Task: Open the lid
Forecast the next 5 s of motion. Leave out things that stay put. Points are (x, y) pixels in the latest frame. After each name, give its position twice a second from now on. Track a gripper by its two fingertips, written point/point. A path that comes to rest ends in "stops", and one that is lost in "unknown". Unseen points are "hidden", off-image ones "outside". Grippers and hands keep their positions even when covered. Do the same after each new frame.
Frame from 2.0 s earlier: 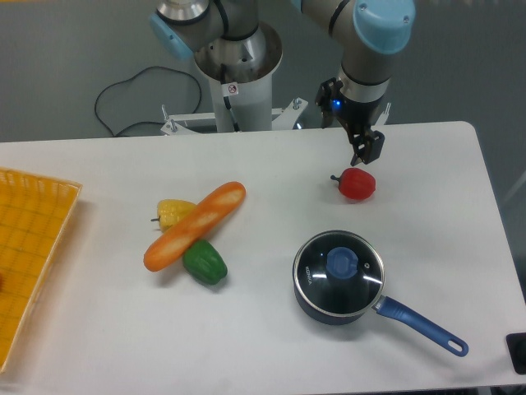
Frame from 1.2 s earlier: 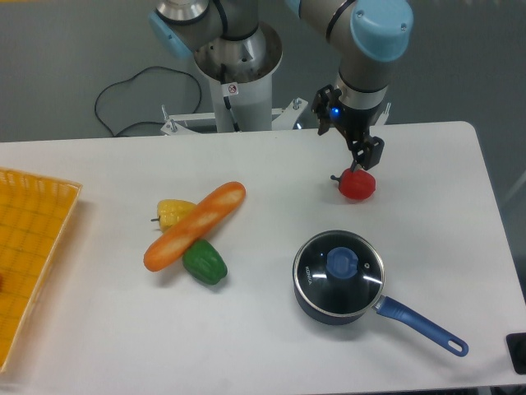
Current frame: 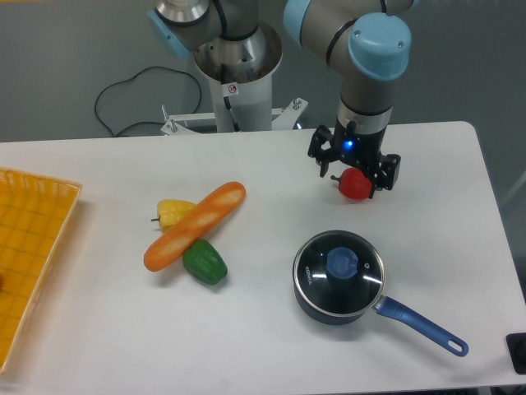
gripper: (371, 195)/(326, 176) (379, 208)/(330, 198) (380, 225)/(329, 217) (369, 248)/(321, 229) (344, 274)/(309, 241) (347, 274)/(327, 235) (355, 275)/(341, 234) (360, 284)/(345, 242) (358, 290)/(344, 248) stops

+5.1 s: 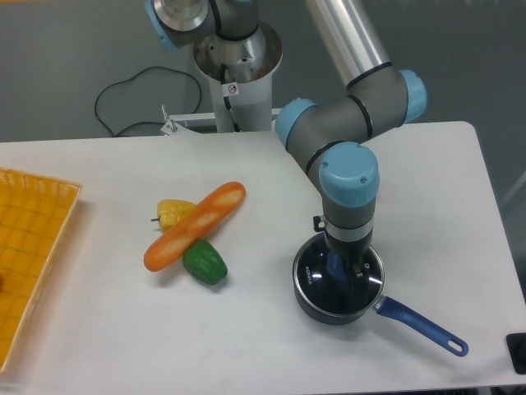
glass lid with blue knob: (339, 272) (339, 272) (339, 272) (338, 275) (337, 274) (336, 271) (334, 271) (334, 269) (334, 264) (334, 261) (333, 257)
gripper: (356, 288)/(342, 246) (356, 287)/(342, 245) (356, 287)/(342, 246) (353, 283)/(342, 250) (351, 280)/(341, 249) (348, 276)/(338, 249) (348, 275)/(338, 252) (348, 273)/(339, 250) (348, 267)/(338, 243) (347, 264)/(338, 242) (346, 259)/(336, 237)

